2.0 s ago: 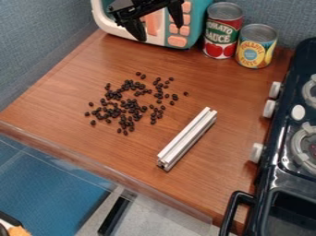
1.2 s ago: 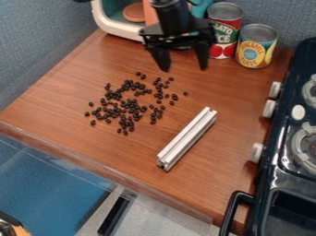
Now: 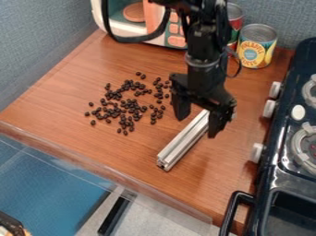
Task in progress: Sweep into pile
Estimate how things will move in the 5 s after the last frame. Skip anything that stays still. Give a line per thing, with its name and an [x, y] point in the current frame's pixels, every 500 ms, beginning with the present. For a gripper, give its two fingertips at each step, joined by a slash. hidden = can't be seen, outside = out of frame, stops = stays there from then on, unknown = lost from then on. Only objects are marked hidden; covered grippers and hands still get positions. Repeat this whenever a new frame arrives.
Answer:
silver aluminum bar: [187, 139] [187, 139] [187, 139] [187, 136] [192, 122] [184, 54] [125, 62] [95, 100] [98, 115] [91, 123] [85, 130]
black robot gripper: [181, 119]/[212, 137] [174, 129]/[200, 151] [172, 133]/[195, 152] [172, 133]/[191, 148] [181, 121]/[197, 132] [173, 64]/[196, 63] [126, 74]/[136, 74] [111, 100]/[99, 115] [111, 115]/[103, 129] [104, 122]/[96, 137] [98, 128]/[90, 142]

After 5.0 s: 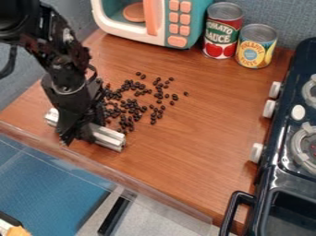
silver aluminum bar: [85, 130] [88, 129] [99, 117] [109, 106] [118, 94] [125, 83] [130, 77] [133, 79] [142, 88] [151, 98] [135, 121]
dark coffee beans: [132, 102] [133, 102] [135, 98] [137, 94] [140, 89] [144, 82] [146, 78] stops
black robot gripper: [98, 128]/[90, 142] [101, 127]/[93, 140] [110, 115]/[103, 128] [120, 102]/[113, 116] [128, 91]/[122, 104] [135, 81]/[129, 93] [138, 74]/[134, 87] [141, 76]/[137, 89] [152, 87]/[147, 101] [163, 97]/[156, 112] [147, 119]/[142, 134]

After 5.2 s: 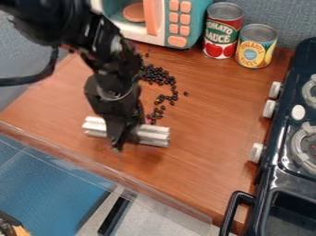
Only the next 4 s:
silver aluminum bar: [126, 132] [130, 127] [137, 114] [145, 100] [151, 88] [154, 81] [169, 70] [211, 95] [227, 98]
black robot gripper: [138, 128]/[133, 143] [141, 124]/[137, 138] [147, 112]/[144, 126] [155, 97]/[152, 110] [160, 85]/[157, 98] [163, 80]/[161, 92] [181, 70]/[171, 83] [206, 105]/[221, 102] [217, 107]/[238, 109]

